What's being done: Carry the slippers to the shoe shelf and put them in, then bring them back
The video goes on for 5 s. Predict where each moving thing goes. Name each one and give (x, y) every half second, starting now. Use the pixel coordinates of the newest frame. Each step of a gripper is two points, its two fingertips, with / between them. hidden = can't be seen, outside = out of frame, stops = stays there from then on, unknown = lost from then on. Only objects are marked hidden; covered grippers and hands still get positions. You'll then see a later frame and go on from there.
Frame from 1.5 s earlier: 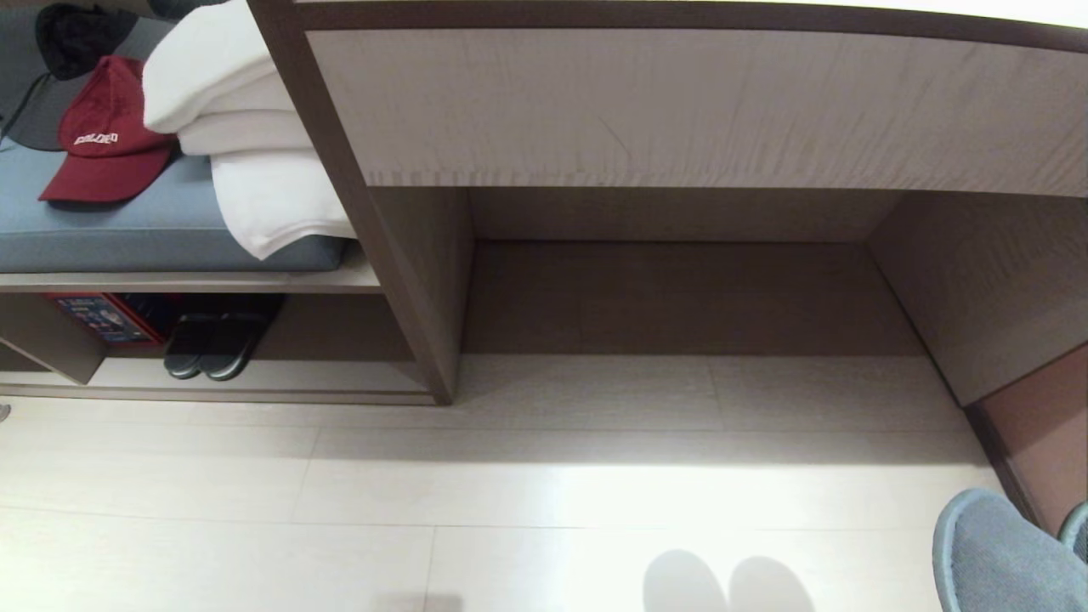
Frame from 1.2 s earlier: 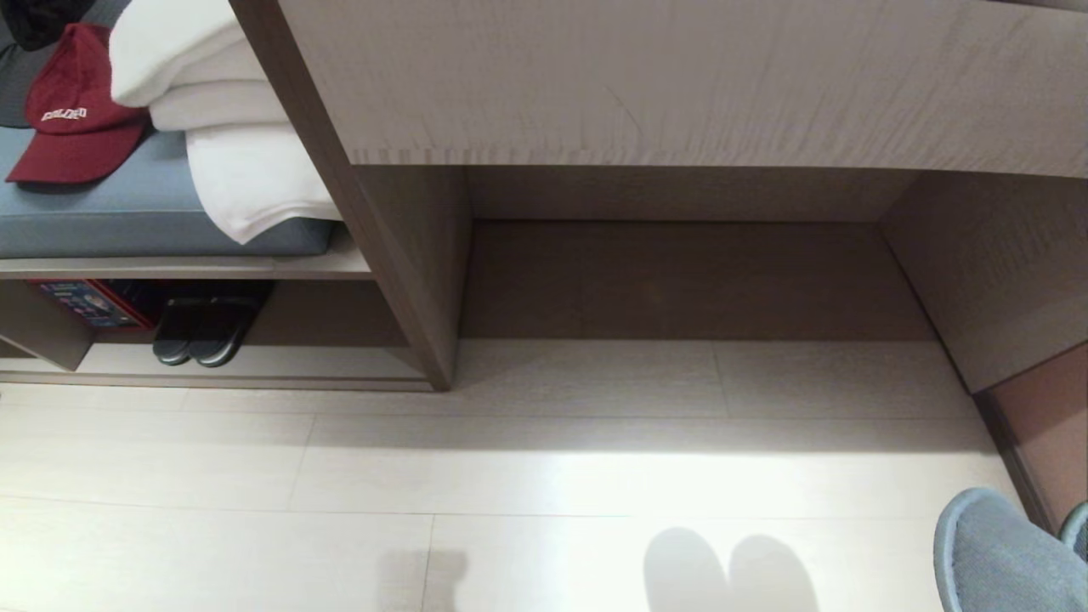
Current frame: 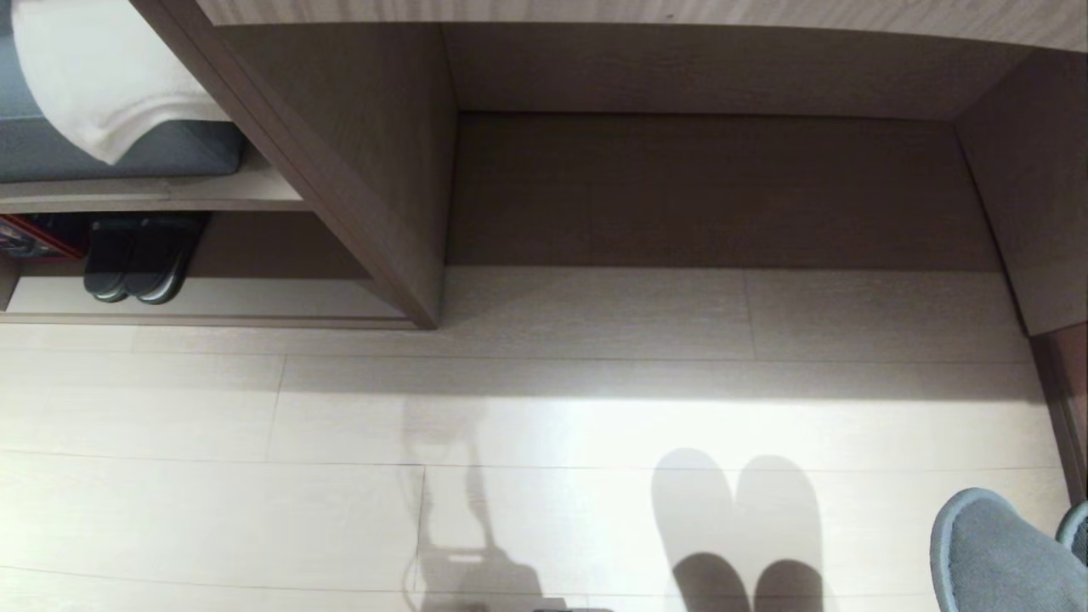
gray slipper: (1003, 561) (1003, 561) (1003, 561) (1002, 561) (1000, 561) (998, 562) (1018, 534) (1008, 379) (927, 234) (850, 252) (808, 280)
gray slipper: (1076, 534) (1076, 534) (1076, 534) (1075, 534) (1075, 534) (1073, 534) (1079, 477) (1069, 304) (1034, 216) (955, 260) (923, 292)
robot's right gripper: outside outside outside outside outside outside outside (1086, 364)/outside (962, 186)/(966, 186) (879, 223)/(882, 223) (830, 257)/(869, 257)

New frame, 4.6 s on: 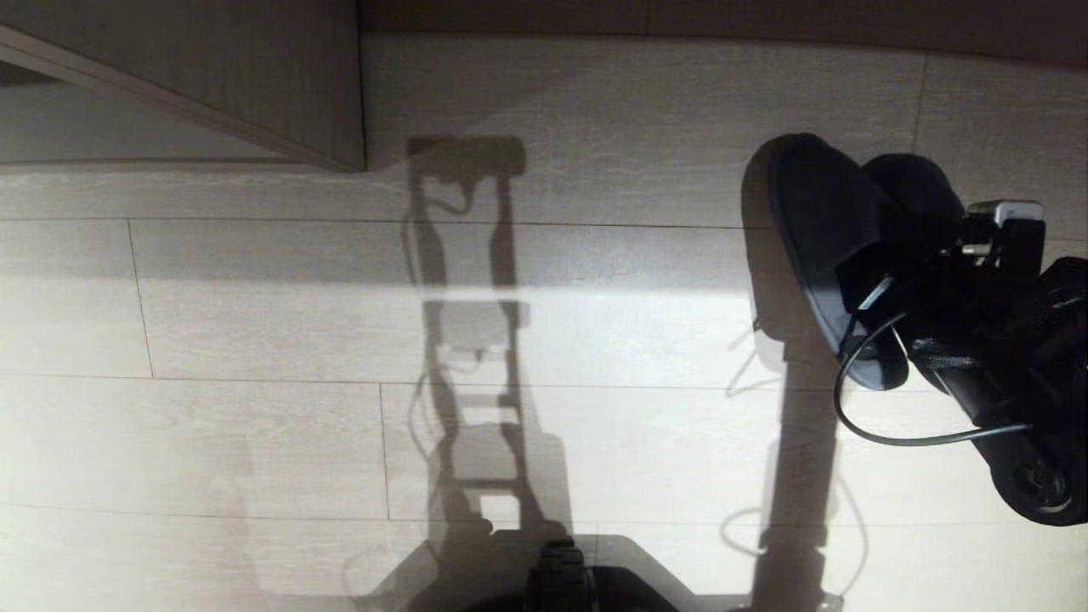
gray slipper: (836, 258) (800, 285) (779, 315) (777, 337) (778, 341) (777, 339) (777, 338) (777, 338) (776, 337) (770, 324) (780, 305)
gray slipper: (938, 269) (919, 297) (906, 321) (888, 316) stops
robot's right gripper: (867, 234)/(871, 234) (824, 264)/(871, 265) (813, 303)/(883, 302) (814, 334)/(895, 329) (817, 355)/(903, 350) (814, 379)/(899, 375) (798, 415)/(872, 393) (805, 397)/(853, 381) (801, 400)/(803, 400) (776, 348)/(778, 348) (787, 313)/(790, 312)

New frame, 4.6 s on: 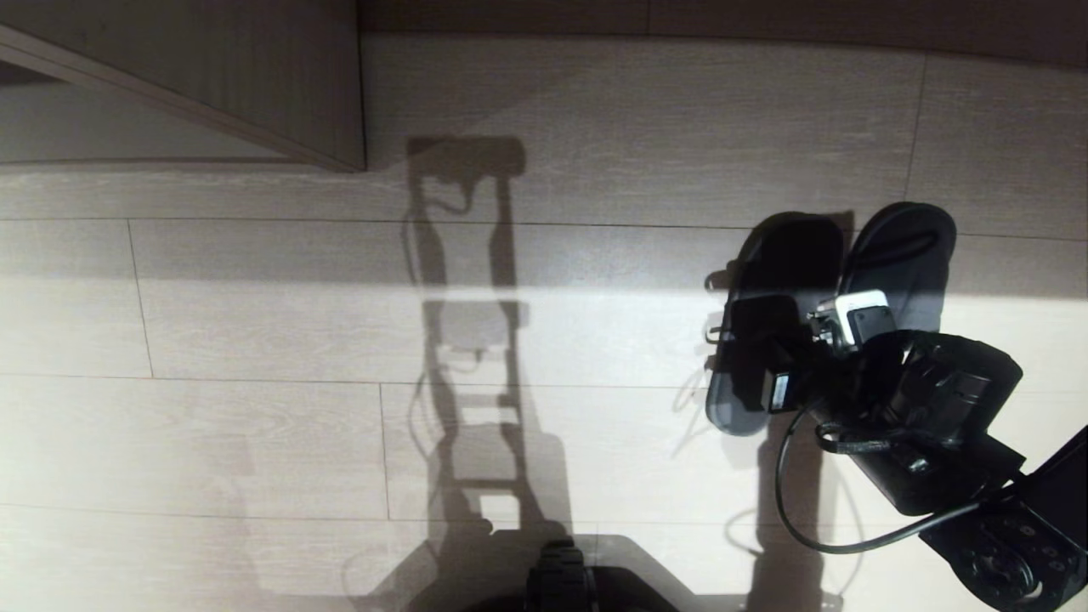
gray slipper: (768, 321) (783, 302) (799, 291) (806, 289) (808, 289) (809, 289) (809, 289) (809, 289) (808, 290) (795, 299) (766, 323)
gray slipper: (891, 315) (891, 315) (891, 315) (891, 315) (891, 315) (891, 315) (891, 315) (891, 315) (889, 315) (872, 324) (837, 344)
robot's right gripper: (775, 335)/(778, 334) (791, 311)/(793, 311) (811, 302)/(814, 301) (831, 299)/(834, 298) (848, 303)/(851, 303) (932, 330)/(935, 330) outside outside outside outside outside

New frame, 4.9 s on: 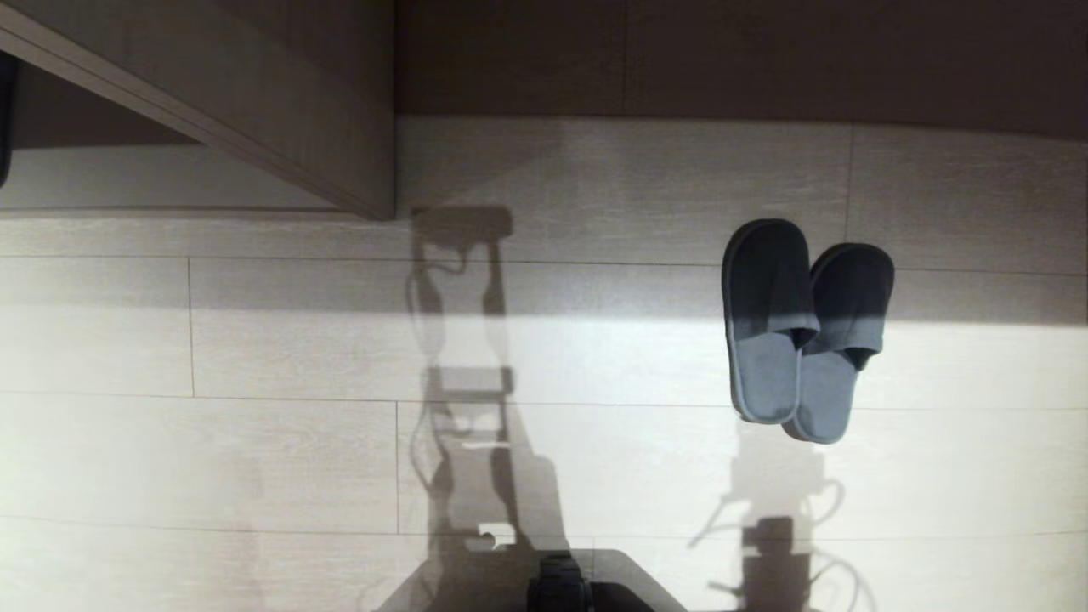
gray slipper: (768, 320) (749, 342) (730, 364) (714, 386) (704, 409) (694, 430) (687, 452) (682, 476) (678, 500) (676, 523) (676, 540)
gray slipper: (840, 342) (817, 361) (794, 381) (774, 401) (760, 423) (748, 444) (739, 466) (733, 489) (728, 513) (724, 535) (723, 552)

